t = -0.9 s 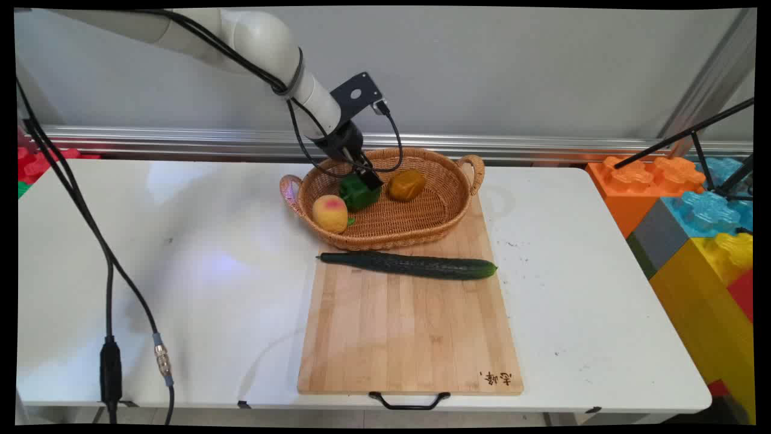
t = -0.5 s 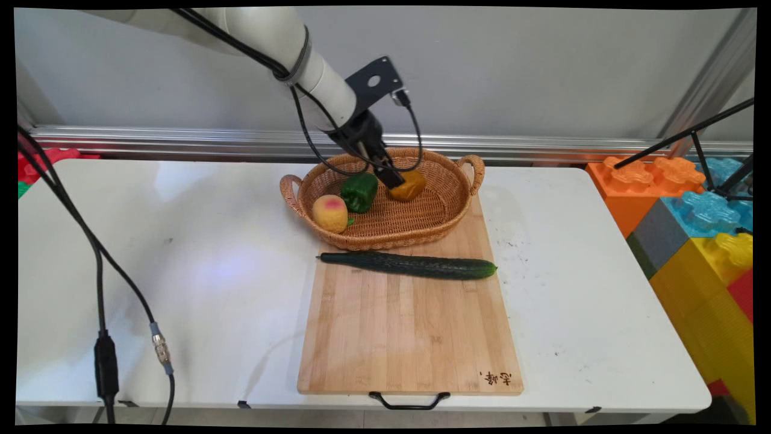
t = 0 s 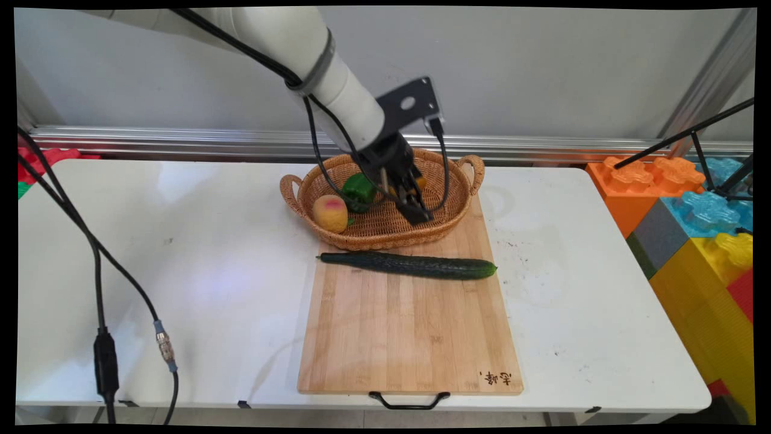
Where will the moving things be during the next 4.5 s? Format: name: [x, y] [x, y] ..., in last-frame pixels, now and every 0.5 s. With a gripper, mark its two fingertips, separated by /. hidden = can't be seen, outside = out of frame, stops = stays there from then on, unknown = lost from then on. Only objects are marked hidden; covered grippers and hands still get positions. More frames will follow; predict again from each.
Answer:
dark green cucumber: [410, 265] [410, 265] [410, 265] [410, 265] [410, 266] [406, 271] [394, 272] [389, 235] [389, 205] [389, 177]
black robot gripper: [422, 223]/[416, 201] [434, 265]/[428, 237] [441, 284]/[436, 255] [448, 303]/[443, 271] [449, 294]/[445, 267] [447, 288]/[444, 270] [441, 286]/[438, 267] [442, 247]/[438, 228] [436, 218]/[432, 201] [429, 192]/[426, 176]

